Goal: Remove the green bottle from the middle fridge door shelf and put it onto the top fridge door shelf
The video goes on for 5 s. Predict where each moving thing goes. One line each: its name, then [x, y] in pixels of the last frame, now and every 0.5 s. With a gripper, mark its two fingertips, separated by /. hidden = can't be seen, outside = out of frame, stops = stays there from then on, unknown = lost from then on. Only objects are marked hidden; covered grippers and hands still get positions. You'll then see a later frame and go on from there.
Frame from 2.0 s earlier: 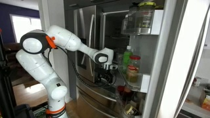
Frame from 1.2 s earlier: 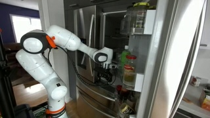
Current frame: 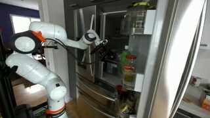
green bottle: [125, 59] [125, 59] [125, 59] [125, 59] [125, 59] [125, 59] [125, 59] [125, 58] [124, 55] [123, 52] [122, 49]
gripper: [113, 60]/[107, 64] [114, 57]/[109, 62] [118, 52]/[114, 57] [119, 53]/[115, 57] [120, 51]/[116, 55] [123, 47]/[122, 51] [125, 49]/[126, 52] [126, 51]/[126, 53] [126, 48]/[125, 51] [123, 42]/[123, 47] [120, 40]/[119, 46]

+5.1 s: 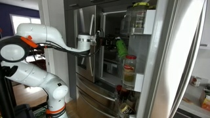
green bottle: [122, 49] [120, 42] [115, 39] [112, 31] [112, 20] [115, 15] [119, 10] [123, 6] [125, 6] [126, 4] [128, 4]
steel fridge door with shelves: [158, 59] [158, 59] [158, 59] [158, 59] [158, 59] [158, 59] [159, 59] [159, 59] [162, 59] [161, 59] [159, 59]
gripper: [120, 40]/[119, 46] [117, 34]/[117, 41] [114, 33]/[113, 40] [111, 25]/[111, 33] [110, 14]/[111, 23] [114, 8]/[115, 17] outside/[117, 8] outside/[119, 7] outside/[119, 4] outside/[121, 0] outside

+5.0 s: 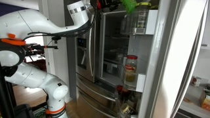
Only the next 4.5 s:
green bottle: [128, 4] [128, 4] [128, 4] [128, 5] [131, 7] [134, 10] [137, 12] stops
steel fridge door with shelves: [159, 59] [158, 59] [155, 59] stops
gripper: outside outside/[127, 2] outside/[127, 5] outside/[126, 6] outside/[126, 6] [125, 0]/[126, 4] [124, 2]/[125, 7] [114, 1]/[116, 11] [103, 8]/[106, 18] [95, 11]/[99, 20]

